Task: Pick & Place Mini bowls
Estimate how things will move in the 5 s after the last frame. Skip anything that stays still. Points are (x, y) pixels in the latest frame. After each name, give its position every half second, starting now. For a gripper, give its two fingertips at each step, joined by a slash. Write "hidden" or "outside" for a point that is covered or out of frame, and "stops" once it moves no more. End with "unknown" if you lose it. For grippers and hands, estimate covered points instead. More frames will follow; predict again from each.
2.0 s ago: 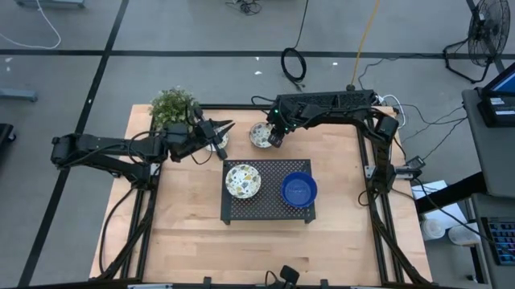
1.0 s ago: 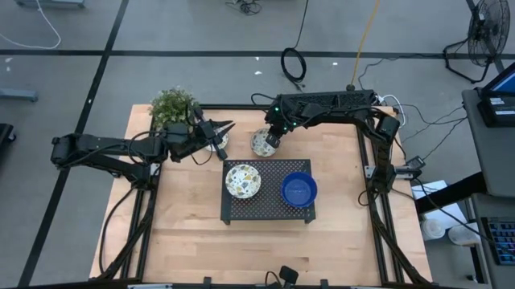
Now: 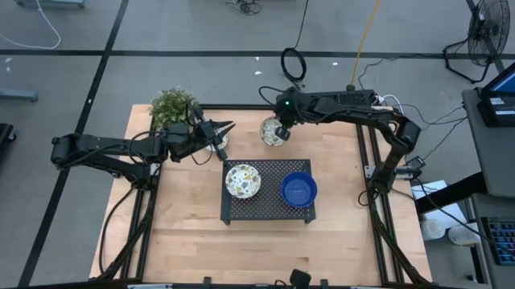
yellow mini bowl with patterned interior: (274, 132) (284, 131) (295, 138) (286, 134) (283, 136) (284, 126) (280, 122) (276, 124) (274, 126) (273, 127) (269, 128)
robot's left gripper: (233, 121)/(235, 123) (233, 121)/(235, 123) (233, 120)/(235, 123) (233, 117)/(235, 119) (242, 125)/(243, 128) (252, 126)/(255, 133) (256, 119)/(263, 132) (257, 122)/(262, 135) (257, 125)/(262, 138) (257, 121)/(263, 134) (258, 120)/(260, 125)
robot's right gripper: (278, 118)/(278, 118) (290, 117)/(290, 117) (299, 123)/(299, 123) (293, 122)/(293, 122) (290, 124)/(290, 124) (297, 119)/(297, 119) (296, 116)/(296, 116) (287, 121)/(287, 121) (287, 124)/(287, 124) (286, 127)/(286, 127) (284, 133)/(284, 133)

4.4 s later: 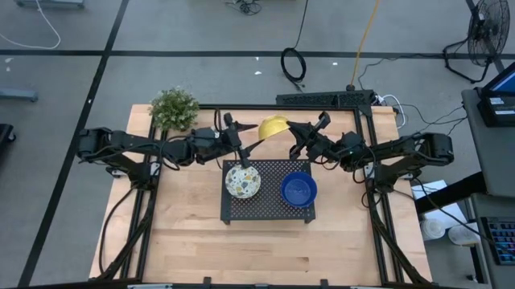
yellow mini bowl with patterned interior: (274, 127) (270, 128) (266, 129) (250, 137) (235, 147) (234, 159) (239, 172) (237, 183) (241, 182) stops
robot's left gripper: (258, 123)/(263, 136) (258, 120)/(262, 129) (257, 120)/(257, 120) (239, 116)/(239, 116) (229, 131)/(229, 131) (232, 150)/(232, 151) (240, 157)/(240, 157) (239, 167)/(239, 167) (240, 166)/(240, 167) (240, 158)/(239, 165) (233, 138)/(232, 148)
robot's right gripper: (286, 126)/(286, 126) (285, 131)/(285, 131) (279, 141)/(280, 141) (286, 127)/(286, 127) (292, 119)/(292, 119) stops

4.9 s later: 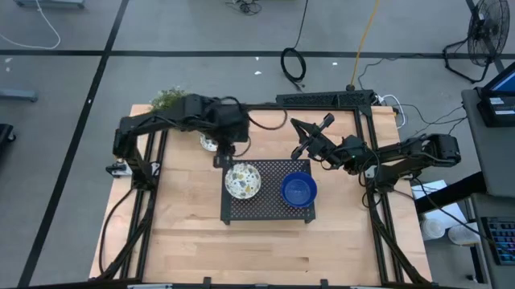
white patterned mini bowl: (214, 138) (214, 138) (214, 138) (214, 138) (214, 138) (214, 138) (215, 139) (216, 140) (217, 142) (219, 144) (221, 146)
robot's left gripper: (235, 140)/(235, 150) (224, 131)/(224, 142) (203, 133)/(206, 141) (196, 135)/(202, 140) (197, 136)/(204, 138) (197, 138)/(205, 139) (197, 141)/(205, 142) (200, 139)/(207, 141) (205, 146)/(211, 149) (206, 146)/(212, 149) (204, 139)/(212, 141)

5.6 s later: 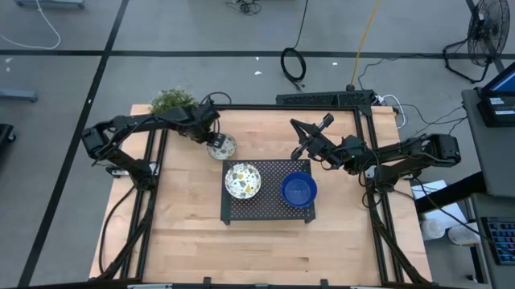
white patterned mini bowl: (222, 146) (222, 146) (222, 146) (222, 146) (222, 146) (222, 146) (222, 146) (223, 146) (224, 147) (227, 143) (228, 131)
robot's left gripper: (208, 140)/(214, 142) (207, 141)/(213, 144) (209, 144)/(215, 147) (208, 143)/(214, 146) (208, 143)/(215, 146) (208, 142)/(214, 145) (208, 142)/(214, 145) (208, 142)/(213, 144) (211, 142)/(212, 142) (217, 134)/(217, 134) (218, 118)/(218, 119)

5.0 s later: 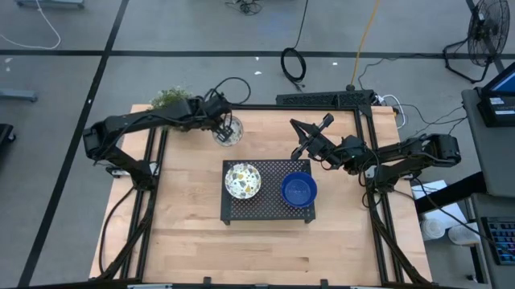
white patterned mini bowl: (228, 131) (230, 121) (234, 142) (236, 153) (237, 169) (241, 179) stops
robot's left gripper: (218, 118)/(218, 119) (218, 104)/(219, 105) (225, 127)/(225, 127) (230, 133)/(230, 134) (233, 152)/(233, 152) (238, 163)/(239, 164) (238, 160)/(239, 161) (238, 161)/(238, 162) (237, 162)/(238, 163) (237, 166)/(237, 166) (237, 164)/(238, 168)

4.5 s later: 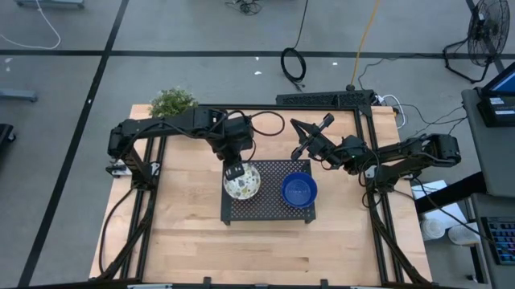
robot's left gripper: (237, 166)/(237, 166) (237, 164)/(238, 168) (233, 162)/(234, 165) (224, 138)/(224, 142) (198, 124)/(198, 129) (170, 116)/(171, 121) (177, 127)/(179, 131) (181, 125)/(183, 128) (196, 132)/(197, 135) (199, 138)/(201, 141) (201, 140)/(202, 143)

